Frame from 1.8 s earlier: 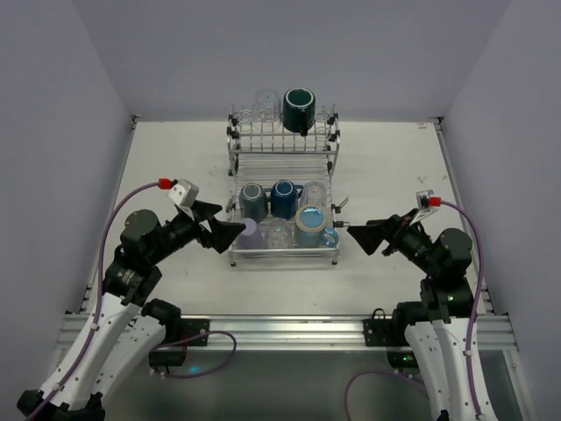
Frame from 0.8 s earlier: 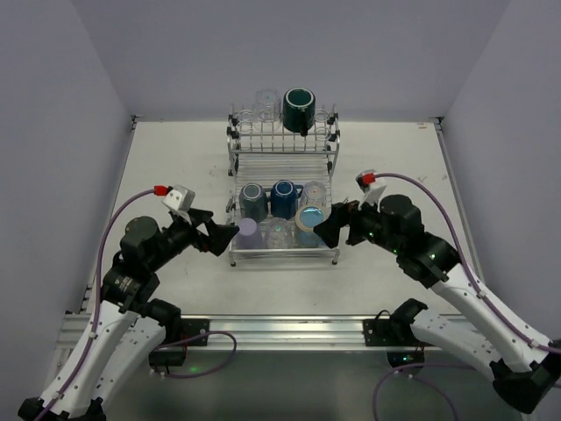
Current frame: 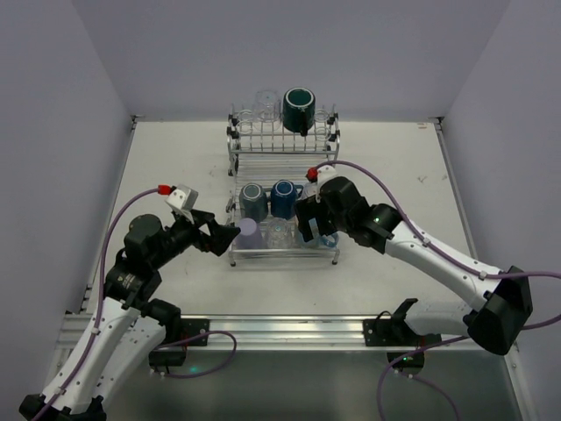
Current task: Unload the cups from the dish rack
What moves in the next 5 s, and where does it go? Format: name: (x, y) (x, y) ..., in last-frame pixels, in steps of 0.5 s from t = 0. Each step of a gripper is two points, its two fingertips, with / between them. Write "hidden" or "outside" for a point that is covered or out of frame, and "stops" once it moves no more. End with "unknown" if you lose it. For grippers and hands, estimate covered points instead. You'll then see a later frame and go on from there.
light blue patterned mug: (314, 227) (314, 227) (317, 225) (308, 204) (284, 220) (282, 221) (269, 219) (259, 217) (235, 196) (191, 193) (169, 189)
robot's left gripper: (216, 216)/(240, 229) (217, 216)/(240, 229) (217, 216)/(240, 230) (242, 216)/(254, 230) (255, 214)/(258, 223) (244, 212)/(251, 220) (255, 221)/(257, 228) (257, 224)/(257, 224) (240, 196)/(242, 196) (189, 177)/(191, 176) (184, 184)/(186, 183)
robot's right gripper: (300, 227)/(328, 215) (295, 228)/(322, 215) (298, 224)/(325, 212) (304, 201)/(330, 194) (285, 214)/(300, 210) (289, 217)/(299, 213) (276, 213)/(286, 210) (269, 209)/(272, 206) (298, 205)/(305, 201) (316, 216)/(332, 209) (323, 234)/(341, 225)

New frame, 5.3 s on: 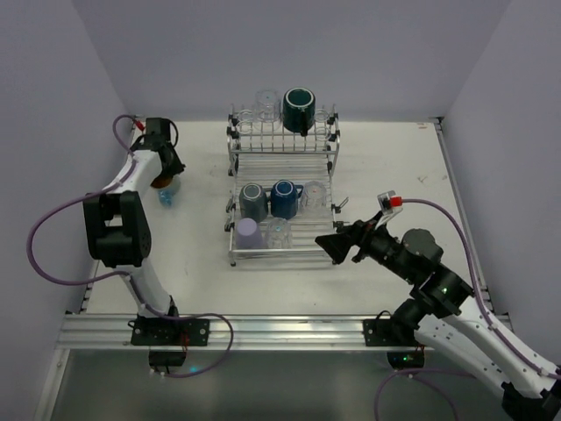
clear glass tumbler: (279, 233) (279, 233) (279, 233) (279, 233) (279, 233) (278, 218) (253, 214) (235, 202) (196, 185) (193, 193) (192, 202)
robot's left gripper: (173, 175)/(179, 173) (160, 171)/(183, 160) (177, 168)/(201, 159) (198, 198)/(220, 201) (212, 202)/(230, 209) (233, 215)/(241, 225) (240, 217)/(242, 224) (237, 206)/(238, 207) (202, 183)/(202, 183) (204, 198)/(206, 198) (194, 201)/(212, 201)
robot's right gripper: (316, 238)/(335, 230) (302, 240)/(321, 231) (274, 237)/(298, 223) (266, 239)/(291, 224) (270, 234)/(288, 223) (281, 216)/(296, 208) (253, 217)/(261, 210) (259, 227)/(266, 219) (285, 230)/(302, 219) (278, 254)/(298, 239) (256, 256)/(279, 237)

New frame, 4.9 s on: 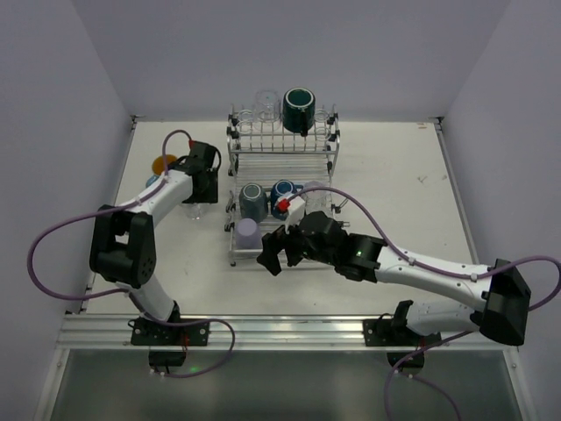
lavender plastic cup: (249, 234) (249, 234) (252, 230) (257, 221) (252, 226) (235, 220) (191, 195) (180, 224) (172, 233) stops
robot's left gripper: (195, 202)/(211, 202) (193, 188)/(217, 186) (206, 224)/(226, 224) (232, 228)/(241, 233) (243, 236)/(245, 241) (240, 224)/(240, 224) (196, 208)/(197, 208) (192, 233)/(192, 233) (179, 234)/(195, 233) (176, 218)/(194, 216) (199, 199)/(216, 200)
robot's right gripper: (258, 258)/(281, 239) (237, 242)/(262, 224) (237, 231)/(253, 221) (264, 214)/(280, 207) (258, 224)/(269, 217) (256, 228)/(273, 223) (288, 231)/(309, 221) (293, 240)/(316, 227) (296, 243)/(319, 230) (301, 240)/(326, 228) (306, 223)/(334, 214)

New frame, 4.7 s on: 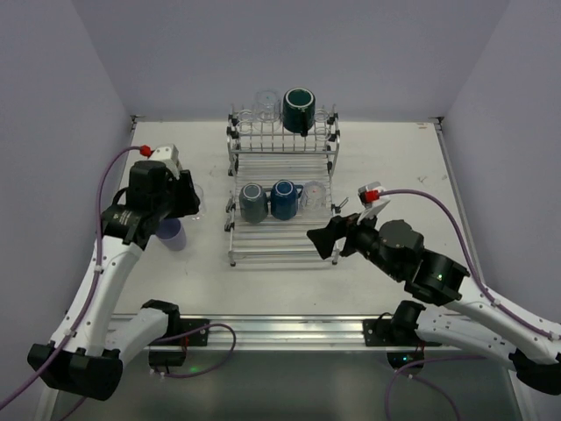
clear glass tumbler: (313, 197) (313, 197) (313, 197) (313, 197) (318, 197) (309, 210) (294, 217) (238, 187) (196, 171) (190, 182) (190, 188)
robot's left gripper: (181, 203)/(200, 201) (211, 205)/(227, 208) (220, 214)/(235, 222) (224, 215)/(238, 223) (235, 218)/(248, 227) (274, 230)/(280, 237) (295, 229)/(298, 232) (265, 189)/(267, 190) (199, 183)/(201, 183) (200, 183)/(203, 183) (200, 188)/(202, 189)
robot's right gripper: (308, 231)/(334, 220) (303, 213)/(333, 207) (303, 202)/(332, 194) (302, 198)/(328, 192) (314, 196)/(334, 193) (312, 211)/(324, 208) (298, 226)/(304, 224) (304, 232)/(313, 226) (314, 235)/(331, 229) stops

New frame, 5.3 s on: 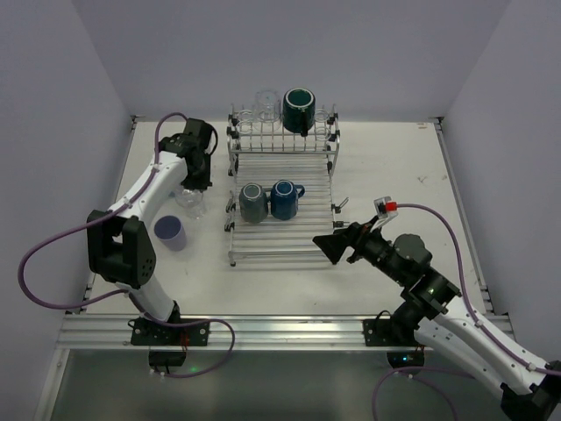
dark blue mug: (285, 199) (285, 199) (285, 199) (285, 199) (285, 199) (285, 199) (285, 199) (288, 200) (296, 202) (305, 213) (312, 217)
robot's left gripper: (199, 191)/(202, 191) (198, 195)/(200, 195) (193, 195)/(203, 196) (232, 180)/(254, 188) (272, 190)/(298, 209) (272, 184)/(297, 200) (280, 187)/(301, 201) (281, 189)/(301, 202) (282, 187)/(301, 196) (296, 204)/(306, 209) (300, 207)/(307, 214)
robot's right gripper: (314, 238)/(332, 232) (313, 239)/(331, 233) (312, 239)/(331, 233) (316, 238)/(335, 233) (319, 237)/(339, 233) (320, 237)/(340, 233) (320, 237)/(340, 233) (319, 236)/(339, 233) (316, 232)/(329, 230) (307, 230)/(315, 226) (301, 227)/(301, 226)

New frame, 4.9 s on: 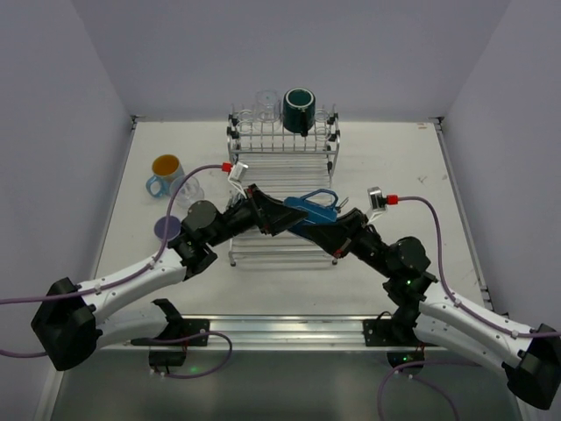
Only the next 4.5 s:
dark blue mug: (311, 216) (322, 229) (379, 181) (374, 169) (369, 173) stops
robot's left gripper: (301, 208)/(307, 214) (266, 188)/(285, 205) (220, 213)/(249, 227) (223, 219)/(251, 235) (220, 217)/(248, 231) (222, 213)/(252, 223) (233, 201)/(263, 207) (237, 200)/(263, 205) (236, 201)/(260, 206) (241, 198)/(265, 202)
robot's right gripper: (301, 226)/(301, 225) (315, 233)/(316, 233) (366, 181)/(369, 182) (363, 159)/(366, 160) (356, 173)/(359, 174) (350, 157)/(378, 163) (340, 199)/(362, 202) (339, 201)/(359, 202) (333, 206)/(352, 205) (309, 217)/(324, 213)

